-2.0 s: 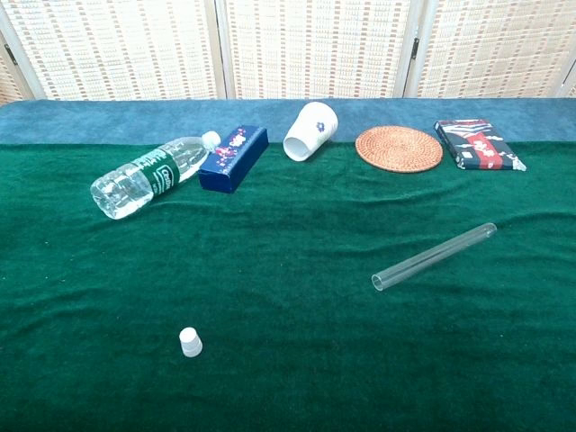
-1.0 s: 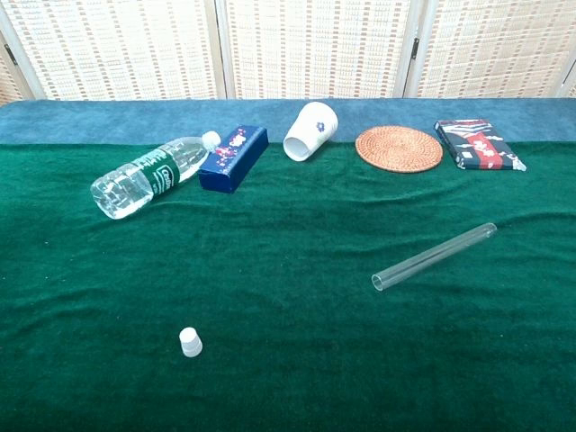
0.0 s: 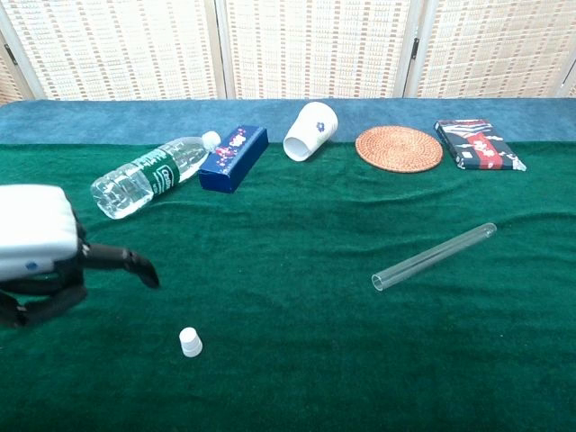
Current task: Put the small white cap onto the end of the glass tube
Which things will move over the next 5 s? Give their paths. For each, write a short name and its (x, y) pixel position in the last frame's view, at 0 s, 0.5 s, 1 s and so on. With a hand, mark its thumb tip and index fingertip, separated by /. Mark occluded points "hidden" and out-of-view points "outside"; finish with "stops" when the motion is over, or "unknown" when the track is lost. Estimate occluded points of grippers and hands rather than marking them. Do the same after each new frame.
small white cap: (191, 342) (191, 342) (191, 342) (174, 333) (174, 333) (172, 332) (163, 328) (152, 321) stops
left robot hand: (84, 293)/(155, 284) (125, 336)/(199, 330) (148, 349)/(220, 341) (89, 285)/(149, 278) (128, 335)/(193, 328) (130, 345)/(193, 338) (107, 331)/(170, 323) (85, 320)/(154, 309) (93, 321)/(157, 304) (121, 330)/(168, 302) (138, 324)/(174, 302)

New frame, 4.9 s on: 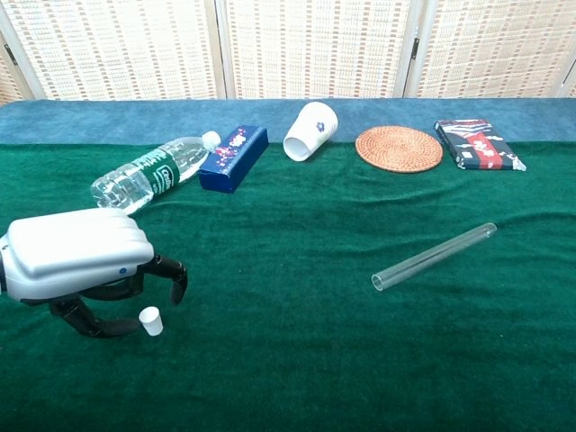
small white cap: (151, 321) (151, 321) (151, 321) (151, 321) (147, 315) (133, 280) (115, 253) (103, 251) (107, 262) (108, 267) (107, 269)
left robot hand: (138, 325)/(176, 301) (140, 322)/(167, 305) (142, 326)/(167, 308) (142, 328)/(166, 310) (139, 320)/(159, 304) (125, 284)/(143, 268) (106, 257)/(124, 240) (93, 255)/(110, 239) (98, 266)/(115, 250) (100, 271)/(117, 255) (98, 273)/(115, 257)
right robot hand: outside outside outside outside outside outside outside (476, 234)/(449, 220) (452, 256)/(426, 238) (451, 261)/(428, 243) (447, 261)/(432, 248)

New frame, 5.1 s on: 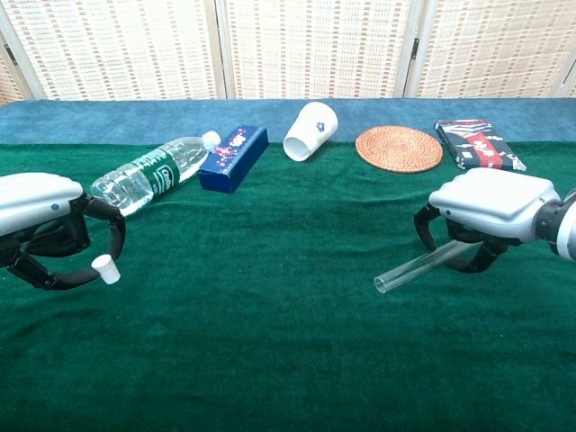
small white cap: (106, 269) (102, 213) (126, 119) (173, 98) (202, 103) (211, 105) (205, 100) (203, 101) (202, 106) (208, 110) (210, 104)
clear glass tube: (435, 258) (419, 245) (353, 194) (310, 181) (281, 179) (269, 179) (268, 173) (265, 171) (261, 169) (259, 168) (256, 168)
left robot hand: (98, 273)/(114, 257) (93, 216)/(107, 199) (114, 123)/(125, 104) (162, 103)/(172, 84) (192, 109)/(202, 88) (201, 110)/(211, 89) (196, 105)/(205, 84) (194, 107)/(205, 85) (197, 115)/(207, 93) (202, 116)/(212, 95) (205, 111)/(215, 90)
right robot hand: (445, 261)/(433, 249) (434, 251)/(420, 236) (367, 208)/(360, 192) (321, 199)/(317, 184) (292, 197)/(289, 182) (281, 198)/(277, 183) (280, 194)/(276, 179) (276, 190)/(274, 175) (273, 188)/(270, 173) (270, 188)/(267, 172) (263, 185)/(259, 171)

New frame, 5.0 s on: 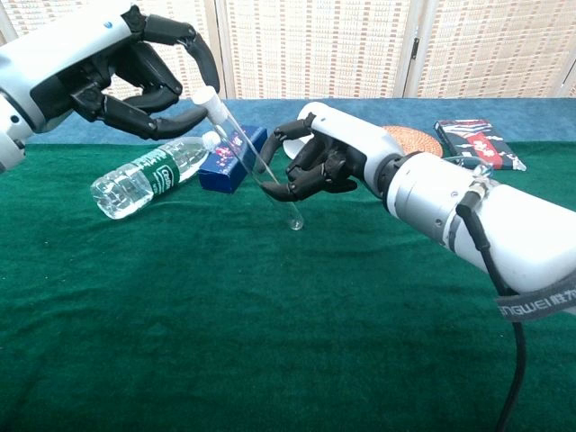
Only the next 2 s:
small white cap: (210, 104) (210, 108) (224, 147) (257, 226) (269, 253)
clear glass tube: (256, 168) (260, 168) (282, 182) (317, 220) (333, 233)
left robot hand: (205, 111)/(215, 90) (199, 116)/(218, 62) (178, 132)/(209, 28) (149, 148)/(184, 47) (106, 149)/(140, 54)
right robot hand: (263, 185)/(259, 171) (268, 184)/(264, 168) (293, 196)/(287, 180) (331, 226)/(321, 210) (376, 200)/(353, 174)

